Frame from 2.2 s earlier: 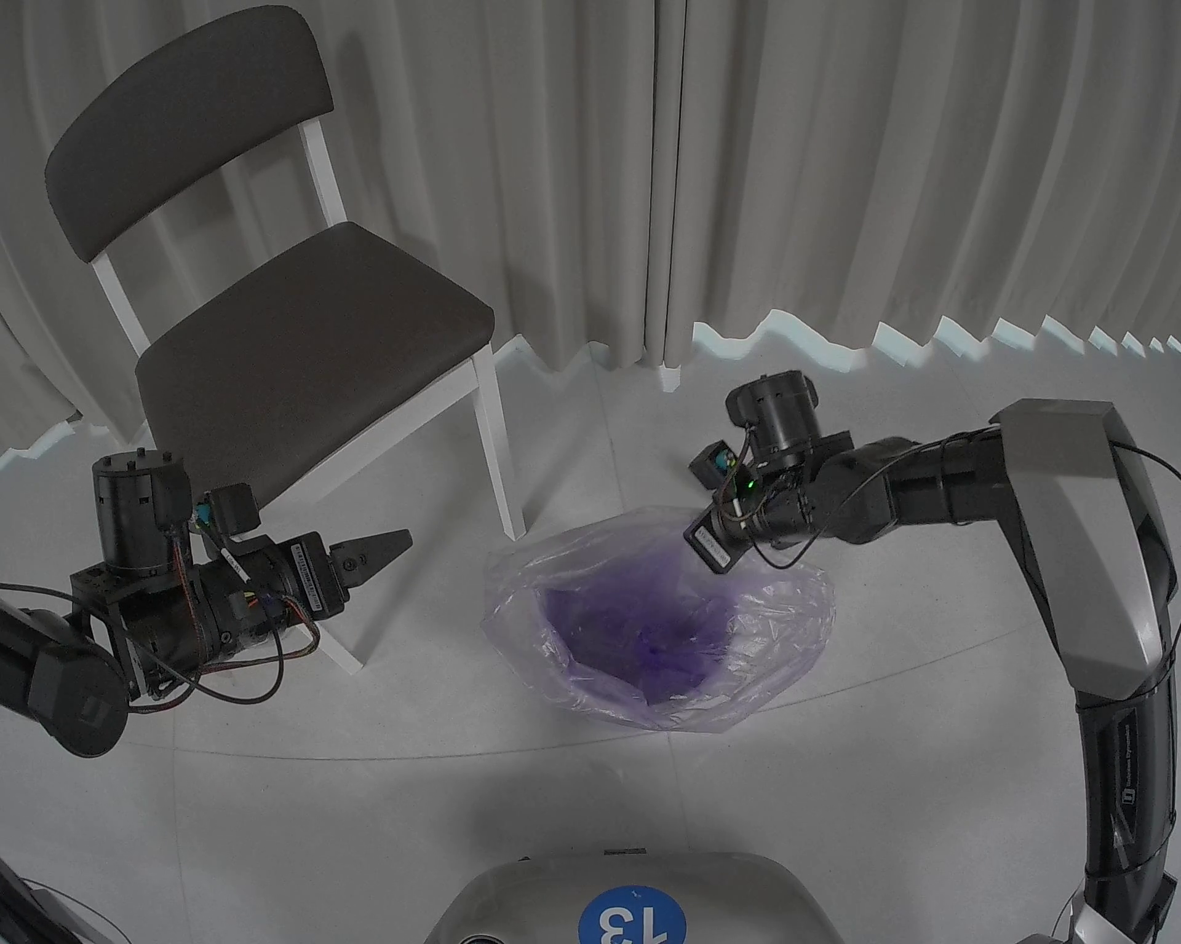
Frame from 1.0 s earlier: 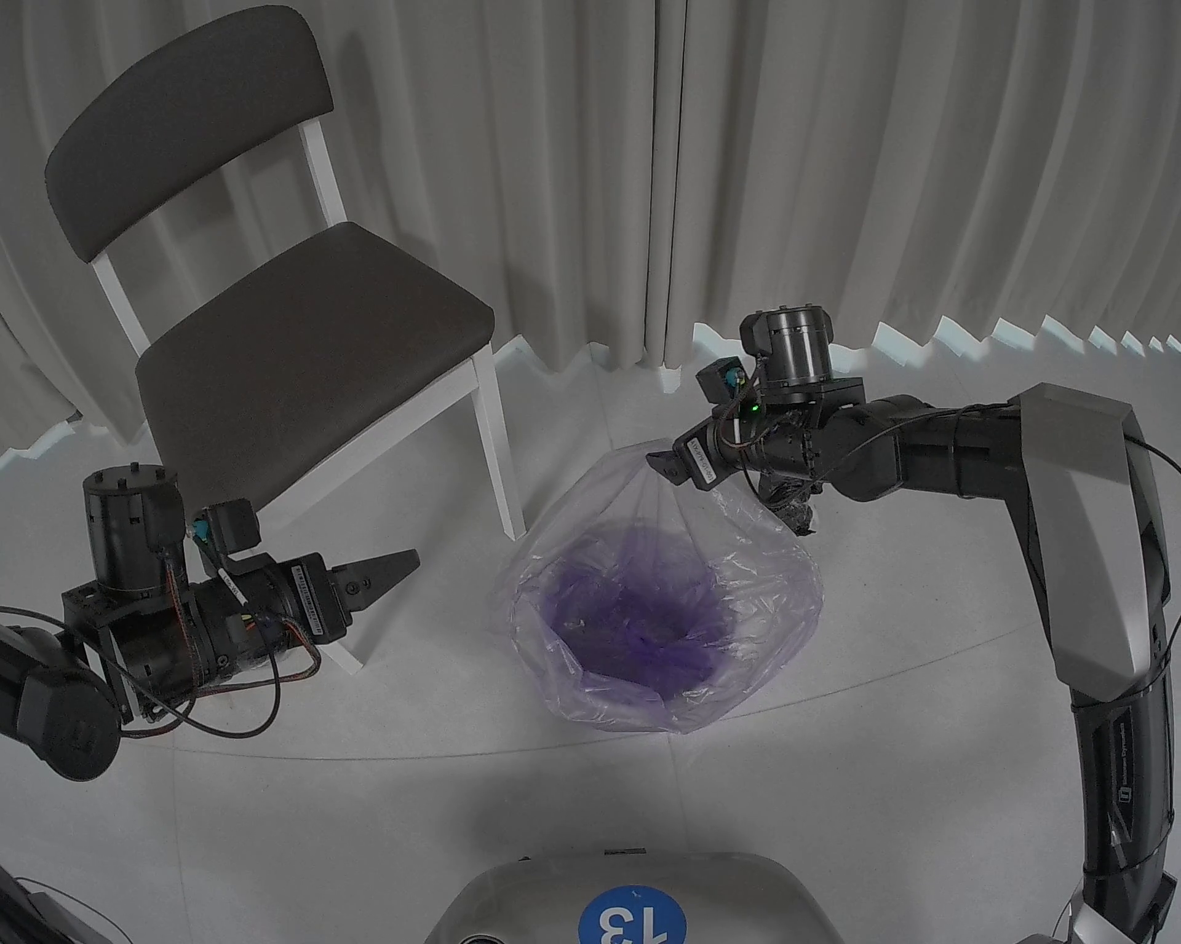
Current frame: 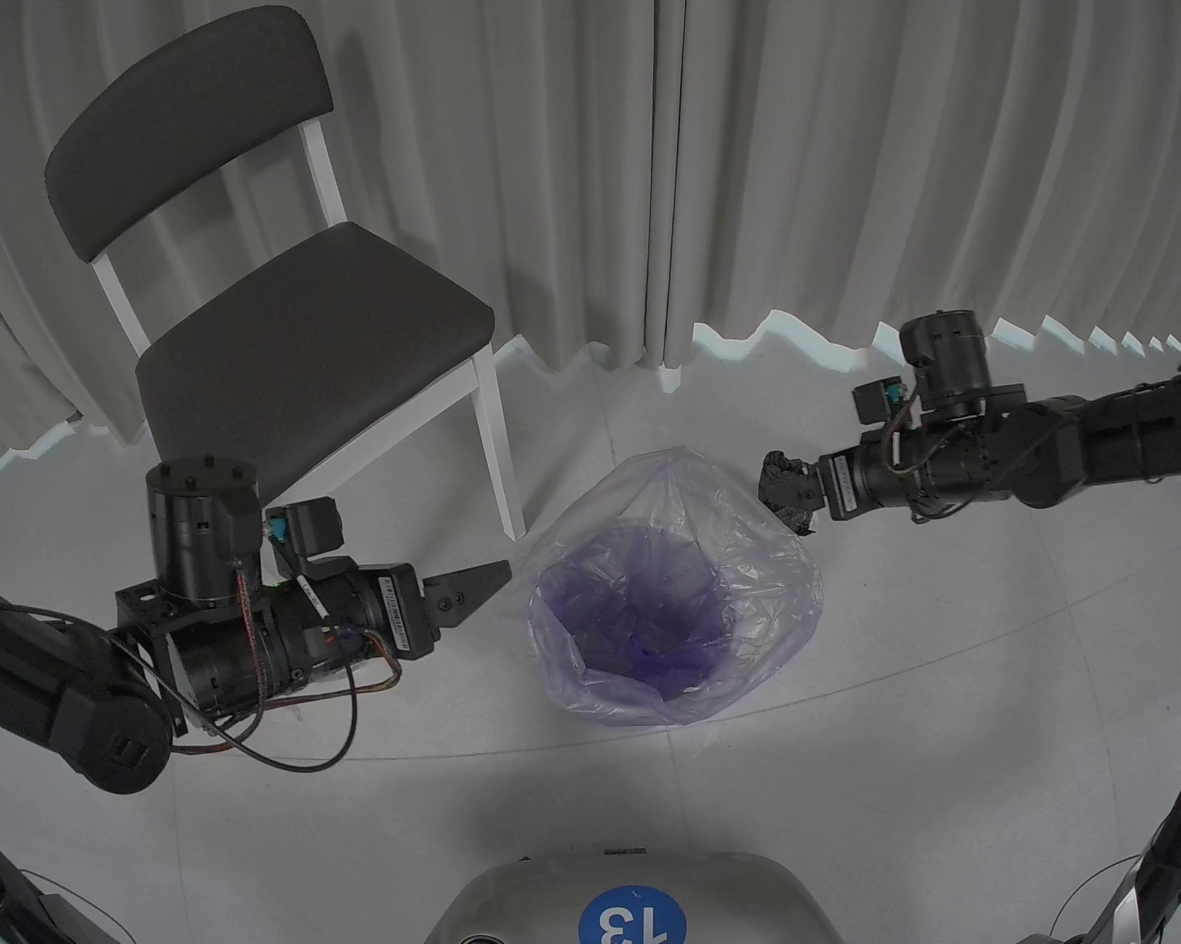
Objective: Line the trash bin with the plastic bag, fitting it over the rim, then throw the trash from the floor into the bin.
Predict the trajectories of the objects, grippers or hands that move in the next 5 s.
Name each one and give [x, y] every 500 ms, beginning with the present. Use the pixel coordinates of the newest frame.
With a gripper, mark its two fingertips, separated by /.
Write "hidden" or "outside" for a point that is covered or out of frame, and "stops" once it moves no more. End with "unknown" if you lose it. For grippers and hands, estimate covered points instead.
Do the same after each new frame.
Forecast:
robot's left gripper: [416, 579]/[511, 580] [465, 605]/[568, 623] [529, 544]/[637, 577] [536, 542]/[628, 582] [511, 545]/[595, 582] [465, 526]/[545, 555] [477, 518]/[558, 544] [505, 501]/[588, 528] [499, 541]/[577, 568] [492, 553]/[572, 571] [491, 551]/[570, 571]
robot's right gripper: [783, 500]/[860, 476] [852, 532]/[929, 504] [863, 535]/[938, 509] [874, 483]/[943, 482] [874, 513]/[940, 514] [862, 539]/[928, 537] [820, 573]/[883, 568] [784, 563]/[845, 560] [782, 573]/[841, 572] [784, 577]/[842, 575] [791, 556]/[849, 556]

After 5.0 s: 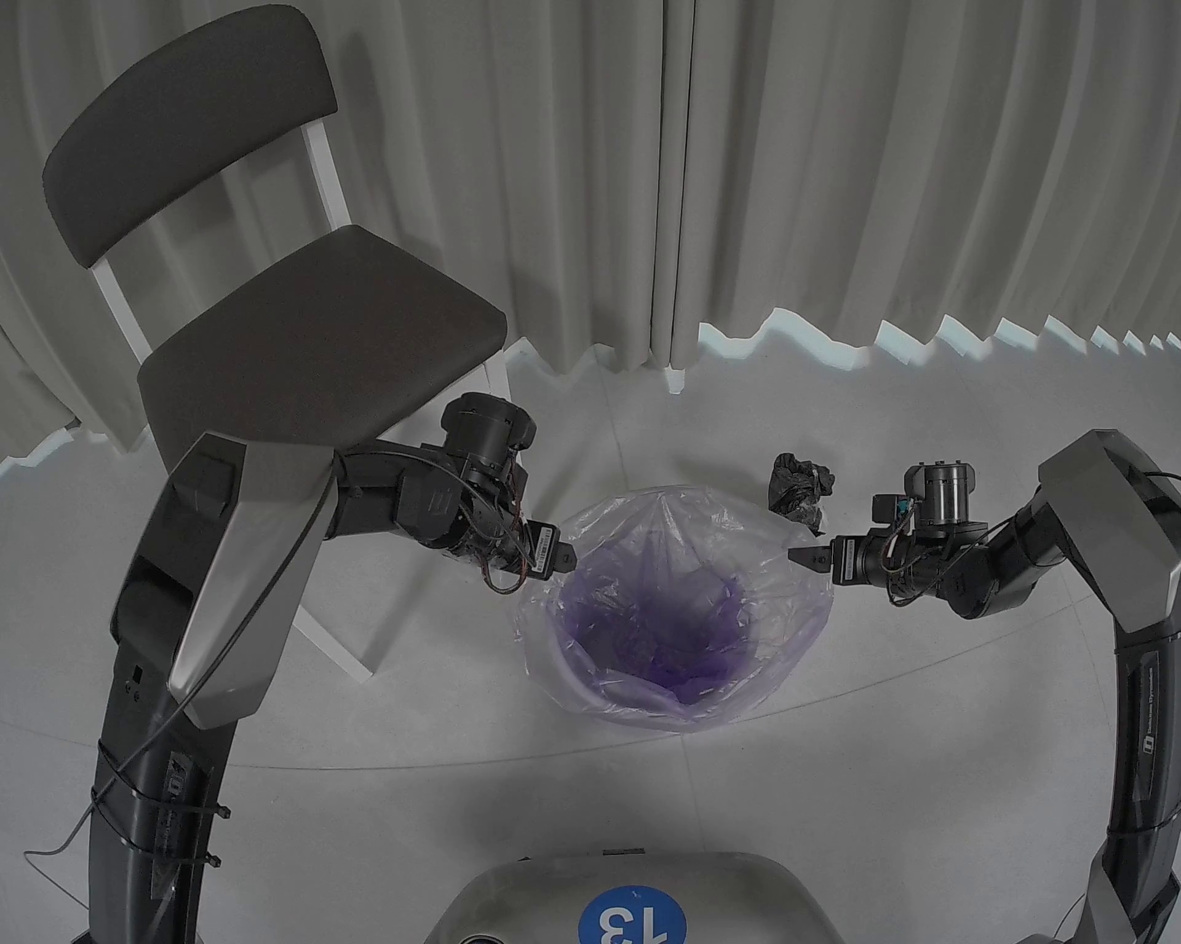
purple plastic bag: [672, 607] [669, 602] [665, 618] [661, 636] [655, 638] [657, 632] [664, 624] [664, 627] [664, 627] [669, 639] [673, 651]
robot's left gripper: [491, 551]/[570, 571] [461, 544]/[539, 564] [447, 559]/[522, 579] [446, 585]/[520, 604] [442, 561]/[518, 578] [454, 561]/[532, 573] [455, 530]/[538, 541] [440, 359]/[533, 363] [413, 364]/[517, 372] [450, 400]/[563, 418] [467, 418]/[579, 437]
robot's right gripper: [791, 556]/[849, 556] [794, 537]/[851, 538] [783, 572]/[840, 570] [777, 592]/[833, 589] [769, 611]/[825, 607] [769, 601]/[824, 598] [794, 546]/[852, 546] [800, 543]/[859, 542] [814, 550]/[879, 547] [836, 552]/[903, 547] [829, 550]/[896, 544]

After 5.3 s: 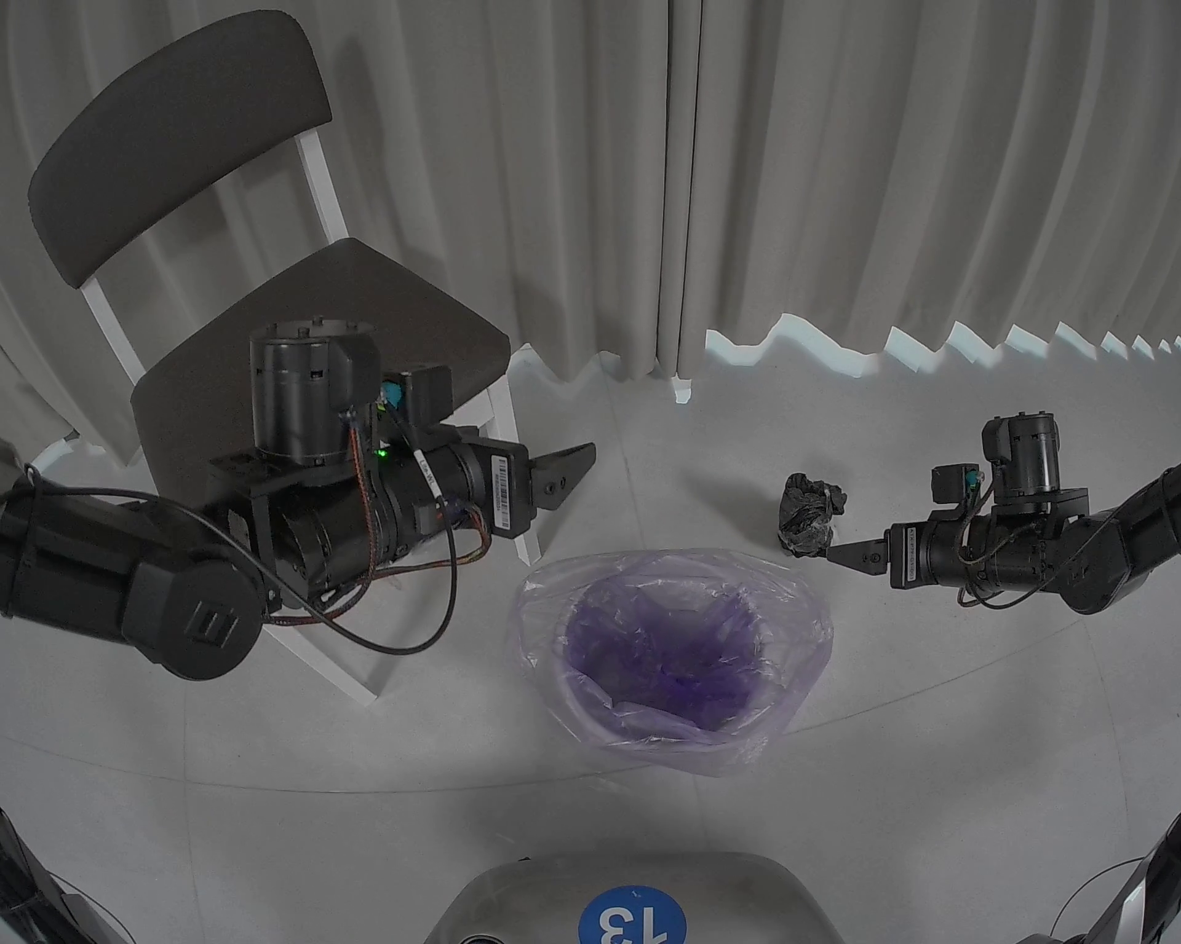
purple plastic bag: [675, 658] [689, 664] [697, 668] [721, 683] [737, 691] [721, 695] [693, 701] [670, 706] [670, 706] [668, 705] [661, 701]
robot's left gripper: [481, 446]/[591, 470] [498, 529]/[600, 576] [550, 481]/[655, 516] [547, 548]/[650, 589] [567, 539]/[670, 579] [560, 546]/[660, 593] [523, 555]/[620, 597] [489, 582]/[577, 631] [504, 596]/[585, 644] [485, 587]/[563, 628] [505, 557]/[581, 593]
robot's right gripper: [830, 559]/[897, 552] [829, 554]/[896, 549] [837, 558]/[903, 553] [864, 563]/[929, 558] [865, 574]/[929, 569] [873, 575]/[936, 570] [871, 581]/[934, 576] [865, 568]/[928, 561] [932, 508]/[987, 513] [968, 475]/[1019, 484] [972, 471]/[1023, 481]

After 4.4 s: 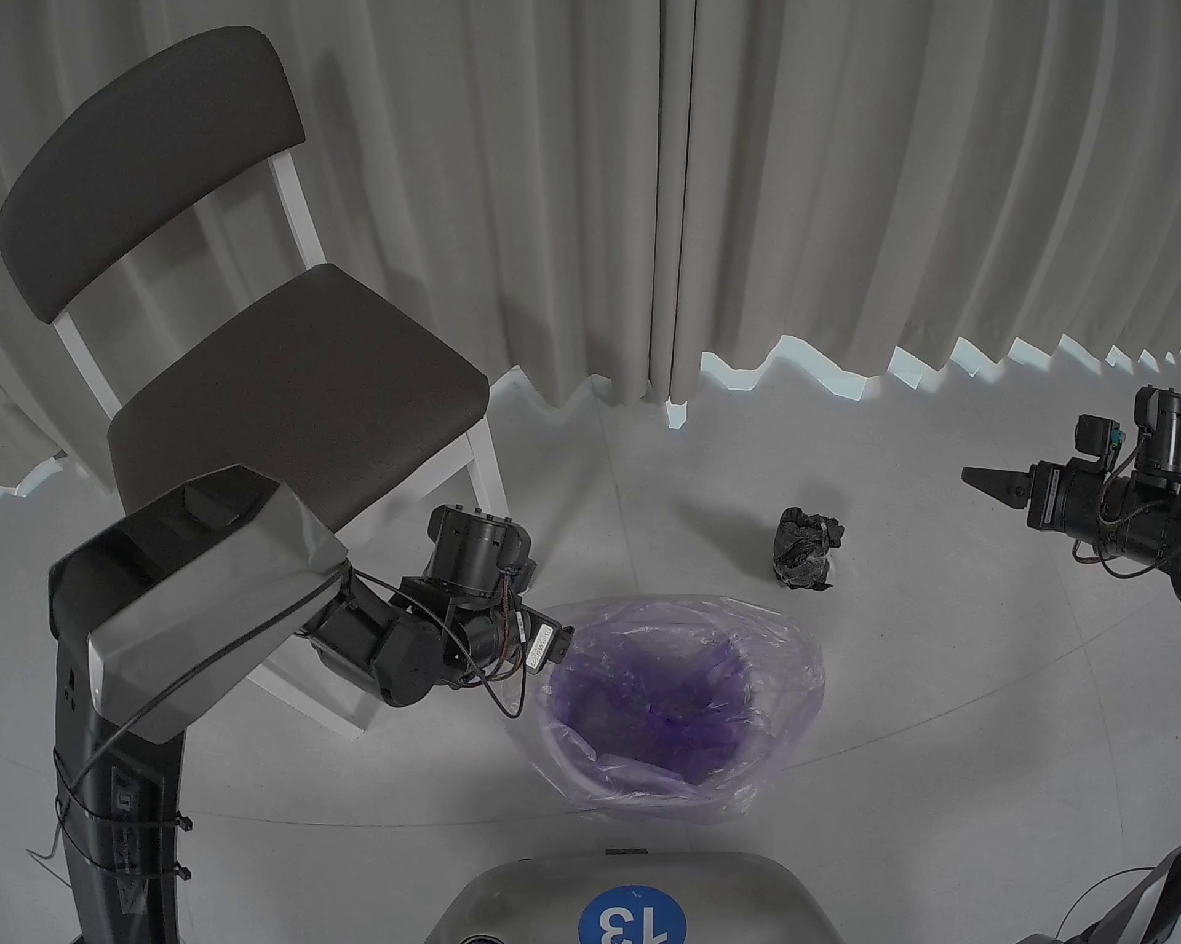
robot's left gripper: [487, 591]/[566, 633] [499, 561]/[576, 599] [502, 576]/[580, 613] [477, 621]/[556, 663] [473, 602]/[549, 642] [492, 610]/[544, 637] [520, 595]/[524, 597] [542, 589]/[545, 591] [533, 615]/[537, 617] [532, 613]/[536, 614] [480, 611]/[552, 635]
robot's right gripper: [966, 477]/[1018, 486] [972, 471]/[1023, 480] [972, 473]/[1023, 482] [973, 474]/[1024, 483] [974, 473]/[1025, 482] [973, 472]/[1024, 482] [973, 474]/[1024, 483] [971, 479]/[1022, 488] [964, 490]/[1015, 498] [954, 503]/[1006, 510] [923, 532]/[971, 538]

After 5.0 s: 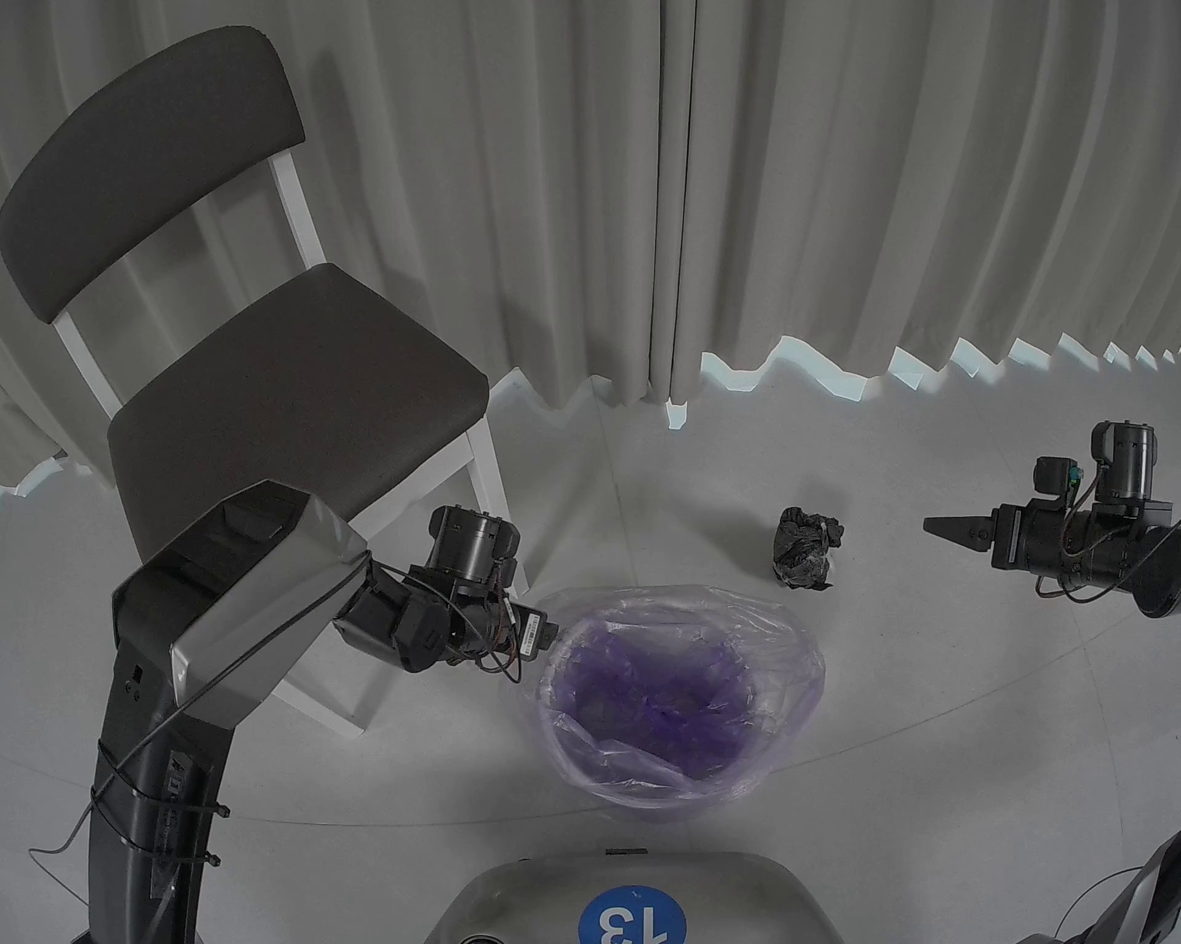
purple plastic bag: [670, 695] [670, 695] [670, 695] [670, 695] [661, 693] [655, 691] [657, 691] [659, 698] [659, 700] [657, 699] [657, 669]
robot's left gripper: [480, 611]/[552, 635] [449, 605]/[528, 631] [450, 580]/[536, 612] [459, 575]/[551, 611] [451, 575]/[542, 610] [460, 588]/[540, 615] [471, 596]/[543, 619] [481, 614]/[550, 637] [460, 599]/[532, 617] [440, 601]/[517, 622] [453, 583]/[540, 608]
robot's right gripper: [923, 532]/[971, 538] [854, 550]/[911, 557] [815, 569]/[886, 565] [776, 640]/[847, 627] [754, 655]/[820, 645] [750, 657]/[815, 646] [751, 650]/[816, 640] [753, 642]/[816, 631] [759, 632]/[823, 623] [792, 613]/[859, 605] [777, 582]/[852, 570]

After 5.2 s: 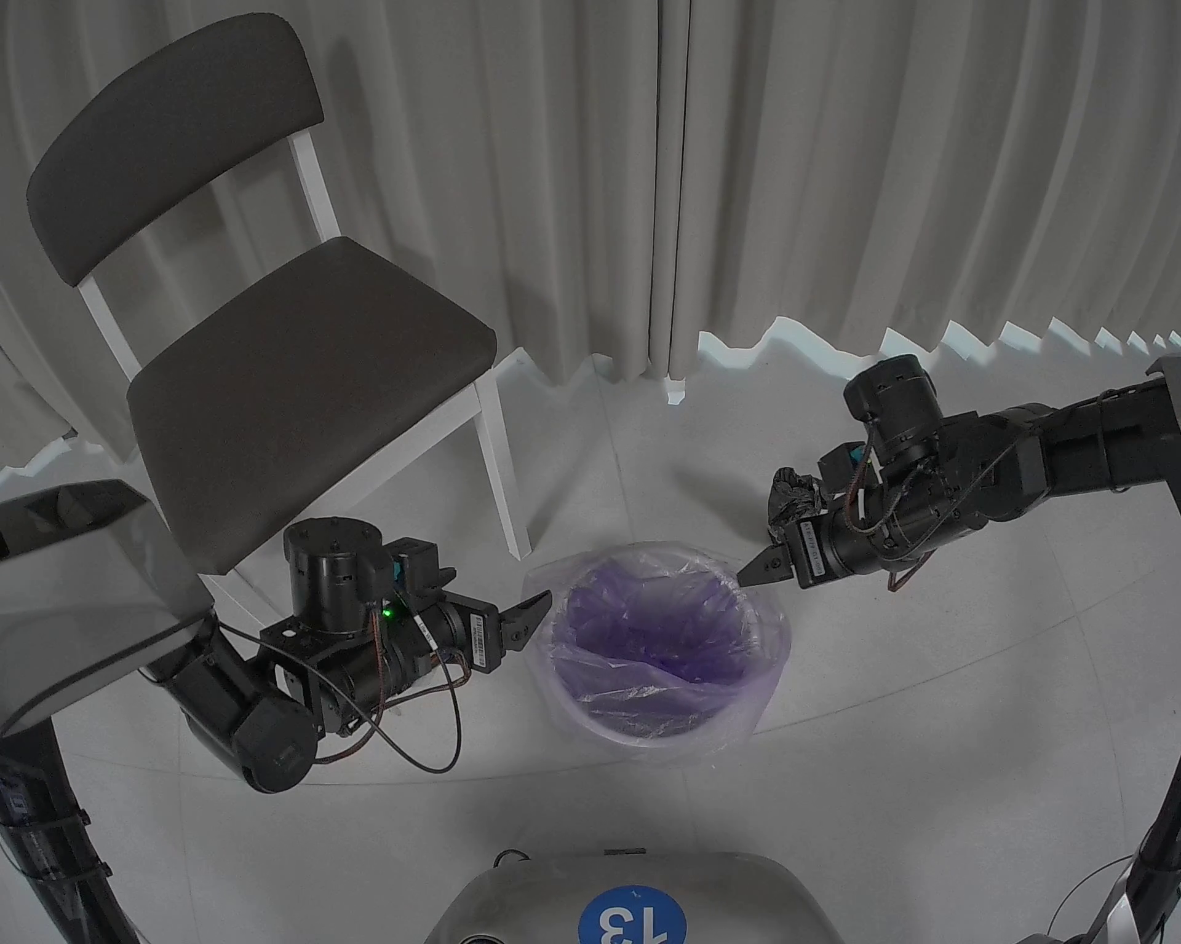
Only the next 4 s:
purple plastic bag: [657, 649] [655, 636] [655, 632] stops
robot's left gripper: [458, 576]/[550, 602] [453, 573]/[546, 599] [433, 535]/[531, 560] [429, 526]/[528, 551] [428, 527]/[526, 552] stops
robot's right gripper: [740, 585]/[821, 566] [675, 631]/[751, 581] [645, 690]/[714, 633] [643, 701]/[707, 643] [681, 675]/[684, 672] [671, 702]/[674, 699] [659, 741]/[662, 738] [652, 746]/[655, 744] [660, 735]/[663, 733]

